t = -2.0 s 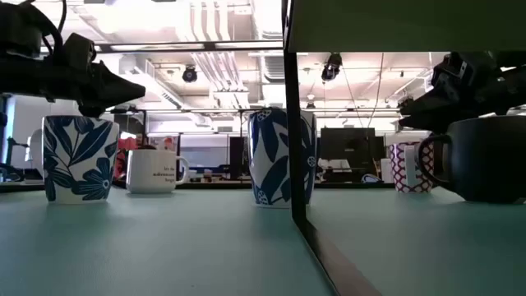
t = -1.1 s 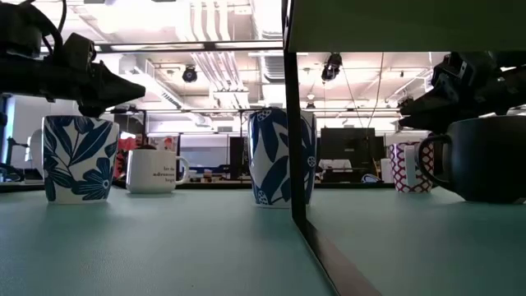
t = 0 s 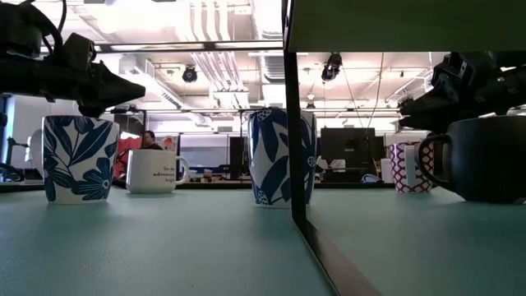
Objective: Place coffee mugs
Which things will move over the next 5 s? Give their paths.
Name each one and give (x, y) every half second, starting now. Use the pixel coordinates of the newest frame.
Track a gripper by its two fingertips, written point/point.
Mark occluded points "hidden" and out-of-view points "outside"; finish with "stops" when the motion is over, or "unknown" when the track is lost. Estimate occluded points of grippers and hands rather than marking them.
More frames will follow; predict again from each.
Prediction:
red and white patterned mug: (412, 167) (412, 167) (412, 167) (412, 167) (412, 167) (412, 167) (412, 167) (412, 167) (410, 167) (403, 148) (393, 116)
robot's right gripper: (398, 137)/(398, 144) (395, 133)/(396, 140) (384, 81)/(383, 91) (371, 117)/(375, 122) (371, 118)/(376, 120) (385, 129)/(390, 129) (390, 143)/(397, 143) (397, 136)/(402, 134) (394, 163)/(398, 161) (394, 168)/(394, 168) (372, 110)/(373, 110)

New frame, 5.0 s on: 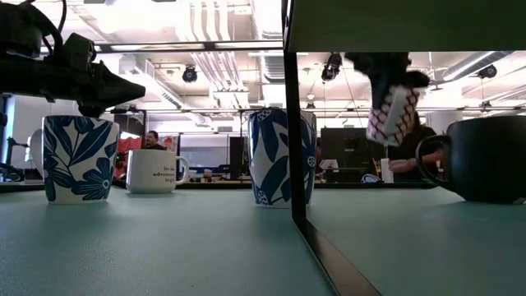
red and white patterned mug: (393, 116) (390, 76) hidden hidden hidden hidden hidden hidden hidden hidden hidden
robot's right gripper: (372, 110)/(373, 110) (375, 57)/(375, 57) outside outside outside outside outside outside outside outside outside

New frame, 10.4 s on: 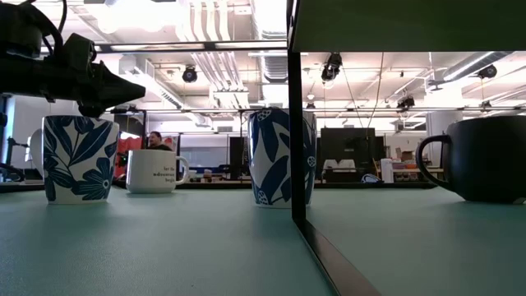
robot's right gripper: outside outside outside outside outside outside outside (398, 25)/(396, 31) (419, 105)/(423, 108) (442, 129)/(449, 129) (457, 130)/(463, 130)

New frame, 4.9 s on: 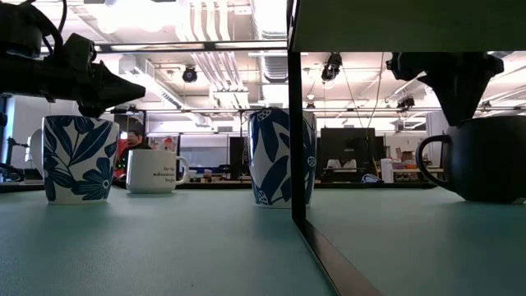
black mug: (487, 160) (487, 160) (487, 160) (481, 139) (475, 118) hidden hidden hidden hidden hidden hidden
robot's right gripper: (454, 133)/(462, 132) (466, 120)/(464, 121) (456, 138)/(452, 137) (463, 155)/(460, 154) (463, 111)/(463, 111) (433, 34)/(433, 34) outside outside outside outside outside

